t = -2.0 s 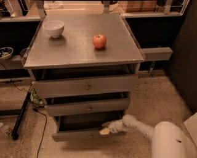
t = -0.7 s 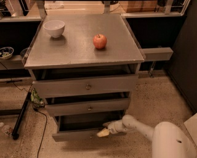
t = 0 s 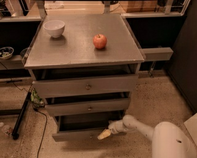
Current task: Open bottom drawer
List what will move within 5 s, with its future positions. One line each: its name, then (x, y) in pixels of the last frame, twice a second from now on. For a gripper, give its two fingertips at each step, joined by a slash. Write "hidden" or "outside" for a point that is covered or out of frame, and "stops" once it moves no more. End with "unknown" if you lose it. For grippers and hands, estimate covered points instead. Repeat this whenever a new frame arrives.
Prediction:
white robot gripper with yellow fingers: (98, 138)/(109, 122) (97, 138)/(107, 123) (97, 139)/(106, 123) (96, 140)/(106, 125) (97, 139)/(105, 126) (97, 137)/(102, 127) (99, 136)/(100, 130) stops

